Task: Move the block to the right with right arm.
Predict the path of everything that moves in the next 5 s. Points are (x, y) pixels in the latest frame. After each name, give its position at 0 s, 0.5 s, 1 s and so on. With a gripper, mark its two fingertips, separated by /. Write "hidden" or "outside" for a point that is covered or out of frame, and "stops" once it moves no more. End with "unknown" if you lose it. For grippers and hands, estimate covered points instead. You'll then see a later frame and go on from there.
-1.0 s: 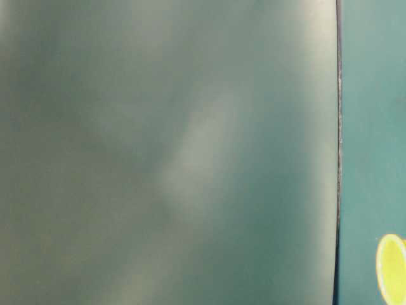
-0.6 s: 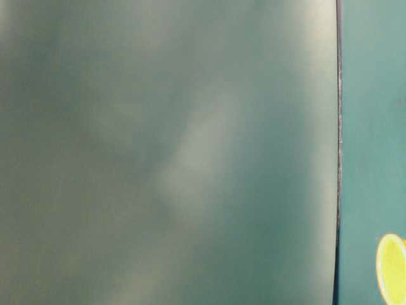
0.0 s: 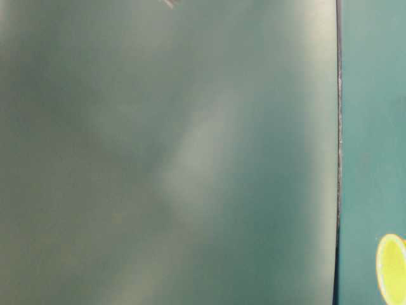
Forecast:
black robot gripper: (172, 7)/(180, 1) (293, 46)/(304, 31) (393, 58)/(405, 42) (405, 60)/(405, 50) (405, 49)/(405, 41) (391, 47)/(396, 38) (327, 38)/(351, 28) outside outside outside outside

